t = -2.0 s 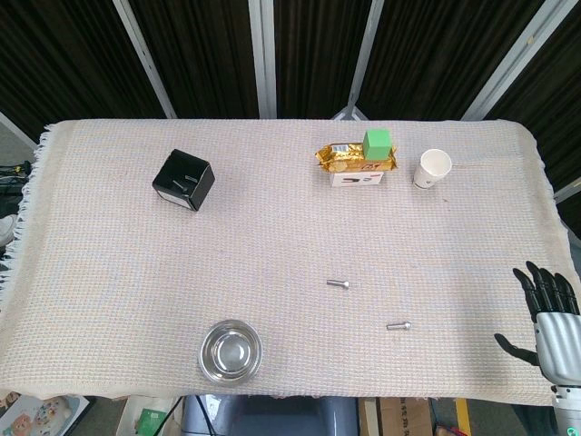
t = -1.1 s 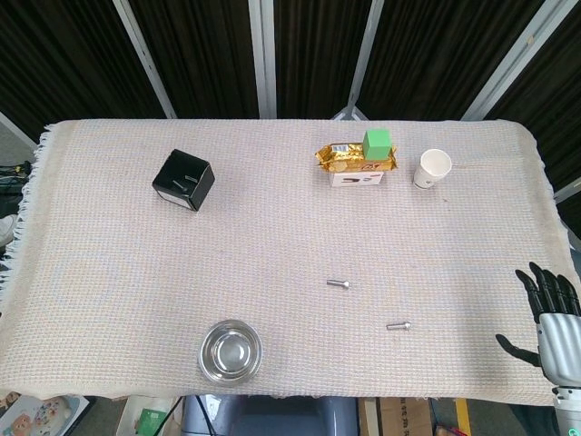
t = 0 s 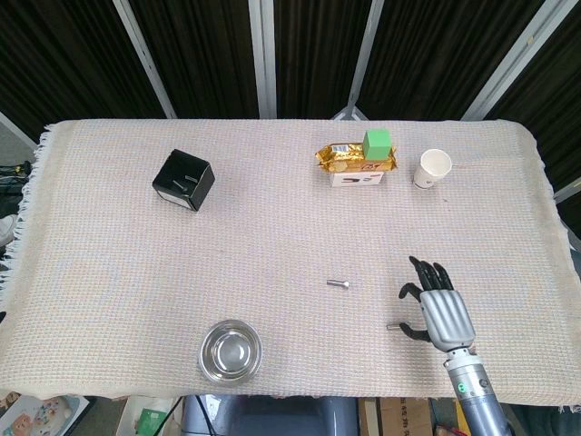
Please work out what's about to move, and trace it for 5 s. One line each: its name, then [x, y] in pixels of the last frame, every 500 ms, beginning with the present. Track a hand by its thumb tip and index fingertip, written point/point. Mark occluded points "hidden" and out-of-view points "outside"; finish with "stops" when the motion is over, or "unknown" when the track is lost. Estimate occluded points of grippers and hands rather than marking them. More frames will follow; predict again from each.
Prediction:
silver bolt: [399, 326] [399, 326] [399, 326] [399, 326] [399, 326] [398, 324] [398, 324] [398, 324] [403, 321] [408, 315] [414, 308]
right robot hand: [401, 324]/[400, 296] [397, 332]/[397, 307] [395, 336]/[395, 312] [396, 333]/[397, 314] [390, 330]/[392, 316] [389, 328]/[390, 318] [389, 328]/[390, 321] [390, 328]/[391, 322] [394, 325]/[396, 318] [403, 318]/[405, 310] [411, 310]/[413, 303]

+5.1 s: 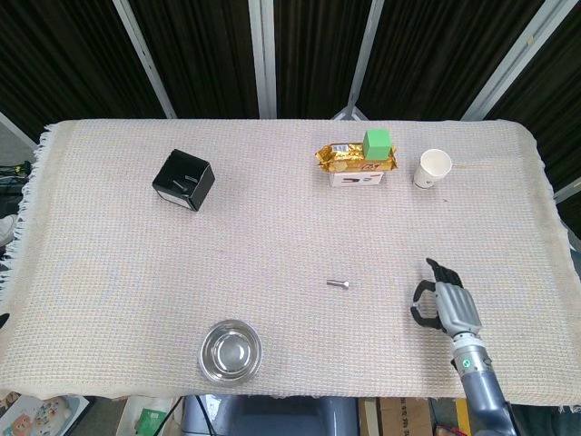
right robot hand: [413, 308]/[415, 302] [419, 305]/[422, 298] [420, 307]/[423, 300] [425, 306]/[425, 299] [424, 307]/[421, 290] [394, 296]/[391, 272] [349, 282]/[346, 255] [341, 286]/[341, 263] [338, 294]/[337, 276] [335, 294]/[334, 283] [333, 294]/[333, 287]

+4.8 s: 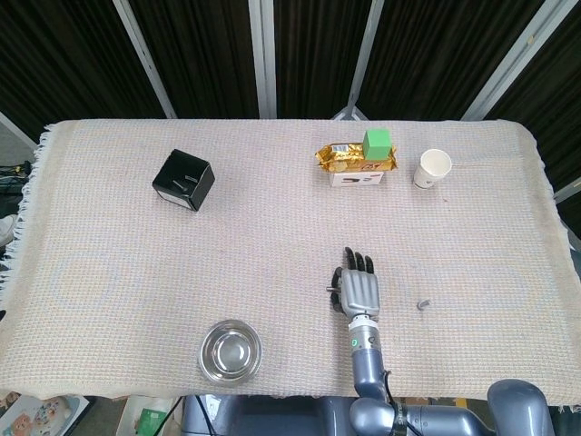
silver bolt: [338, 290] [338, 291] [338, 292] [339, 292] [340, 292] [345, 287] [347, 284] stops
right robot hand: [334, 293]/[334, 286] [331, 294]/[331, 287] [330, 294]/[330, 288] [331, 294]/[332, 289] [331, 294]/[331, 289] [338, 289]/[339, 282] [341, 286]/[342, 279] [346, 284]/[346, 277] [348, 284]/[348, 275] [349, 284]/[348, 269] [359, 283]/[361, 256]

